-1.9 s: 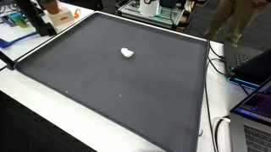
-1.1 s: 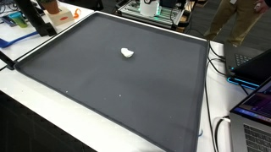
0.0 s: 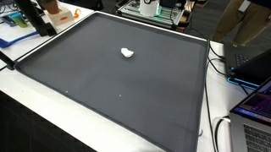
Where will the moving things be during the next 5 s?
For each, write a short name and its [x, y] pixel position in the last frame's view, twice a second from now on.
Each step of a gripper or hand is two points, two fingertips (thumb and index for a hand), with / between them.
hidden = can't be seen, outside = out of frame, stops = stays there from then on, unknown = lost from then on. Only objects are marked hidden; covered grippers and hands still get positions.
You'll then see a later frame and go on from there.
human hand: outside outside outside [266, 15]/[267, 20] [261, 14]/[262, 19] stops
gripper: outside outside outside outside/[127, 3] [115, 12]/[131, 18] [120, 23]/[136, 29] [130, 31]/[145, 38] [132, 33]/[147, 38] [133, 35]/[147, 41] [131, 35]/[145, 40] [129, 38]/[142, 44]

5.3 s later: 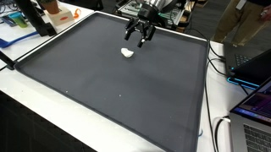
human hand: [262, 14]/[261, 19] [262, 14]/[261, 19] [262, 14]/[261, 19] [262, 14]/[261, 19] [262, 13]/[262, 18] [263, 12]/[262, 17] [261, 10]/[260, 16] [256, 7]/[255, 13] [253, 5]/[252, 12] stops
gripper: [127, 41]/[139, 48] [125, 41]/[138, 48] [122, 40]/[135, 47] [121, 39]/[133, 47] [121, 38]/[133, 45] [117, 37]/[129, 45] [116, 35]/[130, 42] [117, 36]/[130, 42] [121, 35]/[134, 41] [113, 40]/[123, 47] [109, 46]/[119, 54]

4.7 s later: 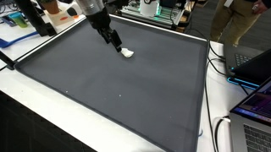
gripper: [110, 43]/[120, 51] [110, 45]/[121, 53] [109, 41]/[119, 49] [115, 43]/[124, 52] [117, 45]/[126, 54] [117, 45]/[126, 55] [105, 38]/[114, 46] [113, 23]/[124, 24] [128, 8]/[143, 5] [120, 9]/[136, 8] [119, 9]/[136, 8]

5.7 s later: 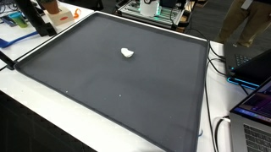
human hand: outside [263, 11]/[261, 16] [264, 10]/[260, 15] outside outside outside outside outside [134, 6]/[137, 12] [124, 1]/[122, 3] [139, 3]/[138, 5]

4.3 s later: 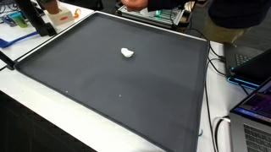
white plastic knife: hidden hidden hidden hidden hidden hidden [136, 15] [134, 22] [133, 32] [132, 39] [132, 41]
human hand: [124, 1]/[122, 3] [123, 0]/[121, 3] [179, 9]/[179, 12] [237, 16]/[238, 20] [247, 12]/[249, 16] [254, 9]/[256, 13] [260, 7]/[262, 11] outside outside outside outside
gripper: outside outside outside outside outside [138, 11]/[139, 11] [137, 12]/[137, 13] [134, 19]/[135, 20] [134, 35]/[135, 35] [133, 37]/[134, 37] [134, 40]/[135, 40]

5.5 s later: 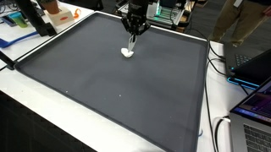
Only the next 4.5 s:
white plastic knife: [132, 43] [131, 47] [131, 49] [131, 49] [131, 49] [131, 48] [134, 42] [141, 29] [149, 15] [149, 5]
gripper: [133, 41]/[133, 41] [132, 45]/[133, 45] [133, 47]/[134, 47] [131, 48]/[132, 48] [132, 47]/[133, 48] [133, 45]/[133, 45] [131, 46]/[131, 46] [129, 39]/[130, 40] [139, 15]/[140, 15] outside

